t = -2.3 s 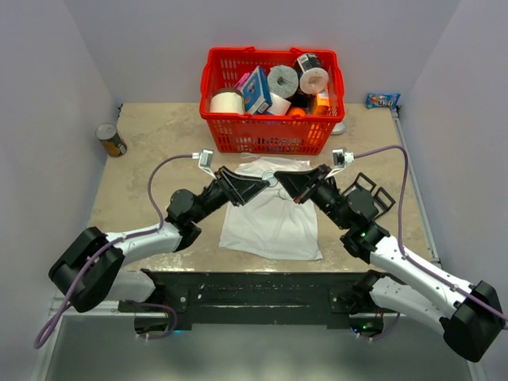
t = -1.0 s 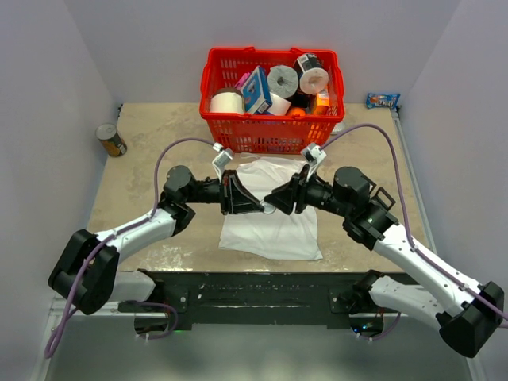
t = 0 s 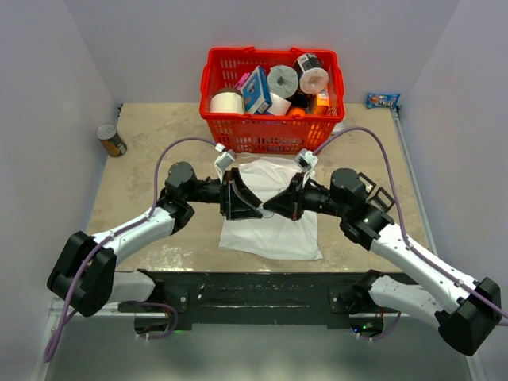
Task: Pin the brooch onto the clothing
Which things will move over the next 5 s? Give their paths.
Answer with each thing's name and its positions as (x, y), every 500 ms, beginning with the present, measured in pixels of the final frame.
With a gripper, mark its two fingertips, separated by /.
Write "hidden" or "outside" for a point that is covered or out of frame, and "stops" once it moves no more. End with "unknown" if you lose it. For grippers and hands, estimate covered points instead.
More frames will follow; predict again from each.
robot's right gripper: (264, 204)/(264, 204) (264, 200)/(264, 200) (265, 198)/(265, 198) (263, 203)/(266, 199) (263, 203)/(265, 202) (263, 204)/(263, 204) (261, 205)/(261, 204) (260, 211)/(268, 204) (267, 206)/(279, 197) (267, 200)/(273, 196) (267, 200)/(267, 200)

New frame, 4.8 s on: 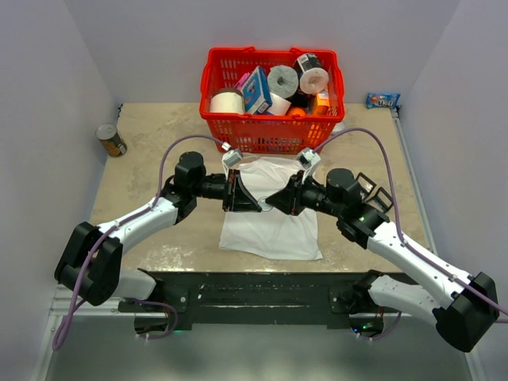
round brooch: (265, 204) (263, 205) (262, 205) (264, 191) (270, 184) (279, 172) (276, 173) (276, 173) hidden hidden hidden
robot's left gripper: (261, 208)/(261, 208) (262, 207)/(262, 210) (262, 208)/(262, 209) (262, 195)/(263, 195) (268, 188)/(269, 188) (277, 176)/(278, 176) (274, 177)/(275, 178) (276, 178)/(277, 179) (283, 182)/(284, 183) stops
robot's right gripper: (266, 199)/(268, 198) (266, 199)/(266, 199) (264, 200)/(264, 200) (264, 200)/(277, 193) (284, 201)/(297, 201) (289, 196)/(298, 196) (289, 184)/(297, 186) (292, 183)/(292, 183) (292, 180)/(292, 180) (289, 178)/(289, 178) (286, 178)/(288, 178)

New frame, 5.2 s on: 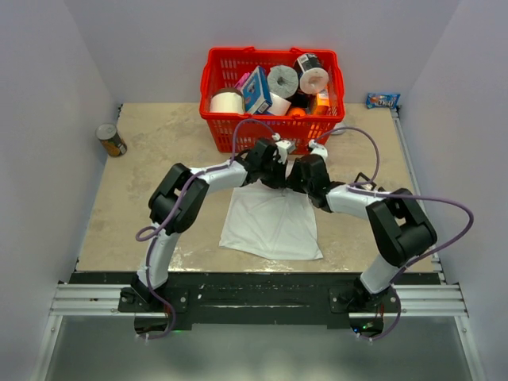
robot's left gripper: (285, 185)/(286, 185) (286, 186)/(287, 187) (288, 186)/(289, 186) (286, 186)/(286, 187) (286, 183)/(286, 184) (287, 189)/(288, 189) (281, 204)/(281, 204) stops
robot's right gripper: (286, 179)/(294, 181) (287, 181)/(300, 183) (290, 191)/(294, 191) (288, 188)/(288, 188) (285, 189)/(285, 189) (289, 192)/(302, 192) (288, 200)/(302, 199) (285, 206)/(296, 205) (283, 203)/(290, 202) (281, 203)/(287, 202) (279, 203)/(283, 201)

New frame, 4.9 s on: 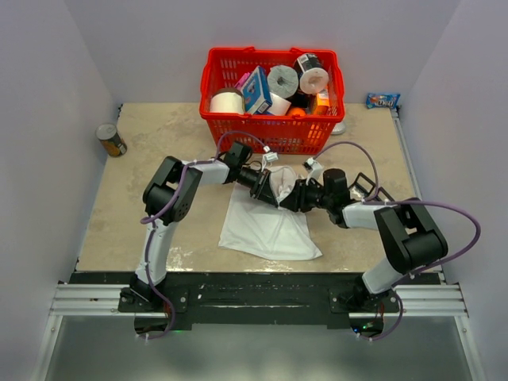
robot's left gripper: (279, 205)/(279, 205) (277, 205)/(277, 205) (276, 203)/(277, 204) (278, 201)/(278, 201) (282, 194)/(283, 195) (284, 195)/(284, 195) (282, 198)/(283, 198) (282, 198)/(283, 198) (280, 196)/(281, 197) (281, 192)/(282, 193) (268, 185)/(281, 193)
robot's right gripper: (280, 203)/(284, 202) (278, 202)/(281, 202) (278, 201)/(280, 201) (280, 198)/(283, 199) (287, 192)/(289, 193) (291, 190)/(296, 191) (293, 181)/(304, 185) (292, 186)/(294, 187) (299, 186)/(299, 186) (302, 189)/(302, 189) (303, 179)/(316, 183)

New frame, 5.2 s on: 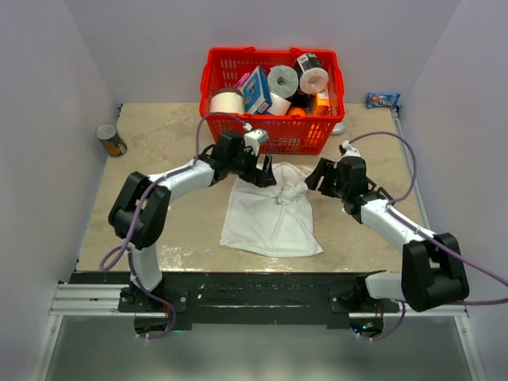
white camisole: (271, 212) (271, 212) (271, 211) (271, 210) (271, 209) (271, 198) (267, 185) (272, 181) (274, 166) (273, 177) (277, 205)
robot's left gripper: (258, 173)/(275, 182) (206, 221)/(231, 224) (209, 239)/(228, 241) (221, 238)/(231, 238) (229, 240)/(229, 240) (231, 212)/(231, 212) (215, 162)/(215, 162) (213, 133)/(213, 133) (232, 115)/(233, 115) (222, 202)/(227, 203) (215, 221)/(234, 224)
robot's right gripper: (306, 180)/(322, 184) (301, 219)/(316, 221) (309, 237)/(322, 240) (310, 246)/(321, 248) (317, 243)/(317, 243) (317, 218)/(317, 218) (325, 164)/(325, 164) (335, 141)/(335, 141) (317, 114)/(317, 114) (320, 208)/(320, 208) (310, 223)/(331, 229)

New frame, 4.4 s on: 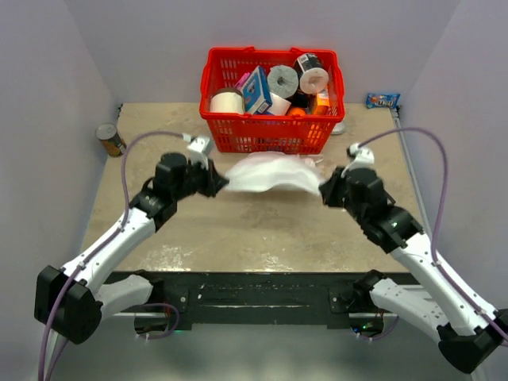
round brooch: hidden (294, 191) (294, 191) (294, 191) (295, 191) (300, 191) (296, 190) (294, 189) (297, 197) (298, 202) (298, 202)
white camisole: (273, 173) (276, 201) (278, 214) (278, 214) (278, 214) (278, 216) (276, 214) (275, 213) (275, 218) (275, 223) (275, 223)
robot's left gripper: (228, 180)/(228, 180) (212, 226)/(232, 229) (249, 189)/(268, 197) (259, 177)/(272, 181) (247, 180)/(259, 182) (244, 178)/(256, 179) (248, 174)/(266, 178) (292, 201)/(306, 212) (289, 231)/(302, 241) (289, 226)/(306, 239) (237, 174)/(259, 178)
robot's right gripper: (320, 185)/(320, 185) (312, 227)/(333, 233) (294, 191)/(311, 193) (308, 180)/(320, 182) (318, 184)/(318, 184) (329, 189)/(329, 189) (318, 170)/(331, 172) (301, 171)/(310, 172) (305, 168)/(310, 168) (301, 169)/(318, 170) (314, 163)/(335, 166)

